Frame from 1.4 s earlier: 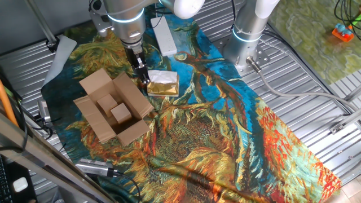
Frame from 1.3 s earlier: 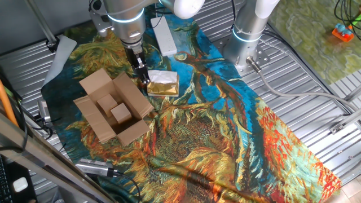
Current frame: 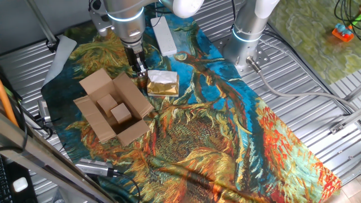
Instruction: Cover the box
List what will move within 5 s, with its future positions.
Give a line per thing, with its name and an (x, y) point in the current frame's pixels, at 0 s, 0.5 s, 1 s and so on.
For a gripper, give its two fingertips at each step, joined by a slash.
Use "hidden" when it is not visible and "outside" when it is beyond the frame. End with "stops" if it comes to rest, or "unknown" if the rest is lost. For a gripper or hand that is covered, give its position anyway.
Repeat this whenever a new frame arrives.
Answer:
gripper: (140, 76)/(139, 74) (140, 75)/(140, 75) (140, 75)/(140, 75) (140, 73)/(140, 73) (134, 65)/(134, 65) (111, 65)/(111, 65) (100, 65)/(100, 65) (96, 67)/(95, 67) (98, 70)/(91, 67) (102, 76)/(89, 70) (106, 85)/(92, 77)

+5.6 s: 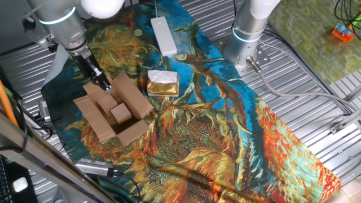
gripper: (109, 93)/(97, 84) (114, 100)/(102, 90) (116, 104)/(104, 95) (118, 105)/(105, 96) (118, 105)/(106, 95) (117, 110)/(105, 98) (122, 117)/(109, 104) (124, 118)/(111, 105) (125, 117)/(109, 105) (125, 118)/(110, 106) (130, 128)/(117, 113)

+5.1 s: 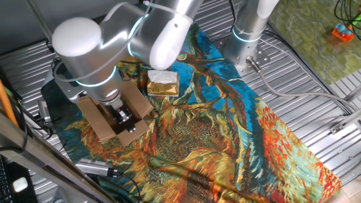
brown cardboard box: (115, 111) (115, 111) (115, 111) (115, 111) (115, 111) (115, 111) (113, 108) (111, 105) (109, 103) stops
gripper: (130, 129)/(118, 114) (128, 132)/(117, 116) (130, 129)/(118, 114) (131, 129)/(116, 116) (133, 133)/(120, 120) (140, 144)/(127, 128) (140, 146)/(125, 130) (135, 136)/(118, 122) (126, 124)/(108, 112) (122, 119)/(108, 109) (120, 116)/(106, 107)

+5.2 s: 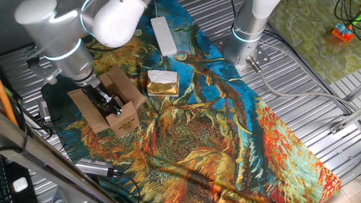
gripper: (119, 116)/(104, 107) (117, 113)/(100, 104) (116, 113)/(99, 104) (115, 114)/(104, 106) (118, 117)/(108, 109) (119, 119)/(109, 111) (120, 115)/(109, 107) (123, 108)/(112, 101) (129, 110)/(119, 102) (136, 120)/(125, 111) (146, 125)/(136, 115)

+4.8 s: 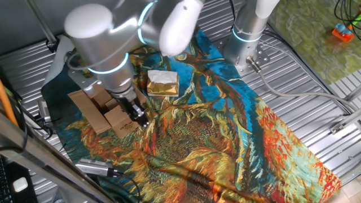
gripper: (144, 125)/(134, 115) (150, 125)/(139, 115) (150, 124)/(139, 114) (149, 122)/(141, 115) (151, 124)/(138, 115) (162, 107)/(150, 99) (168, 95)/(156, 89) (167, 98)/(154, 91) (163, 100)/(150, 94) (154, 102)/(141, 96) (148, 105)/(135, 98)

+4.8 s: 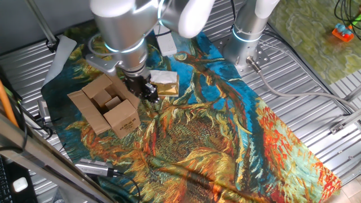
gripper: (151, 103)/(138, 97) (145, 105)/(132, 98) (138, 111)/(125, 104) (136, 116)/(123, 109) stops

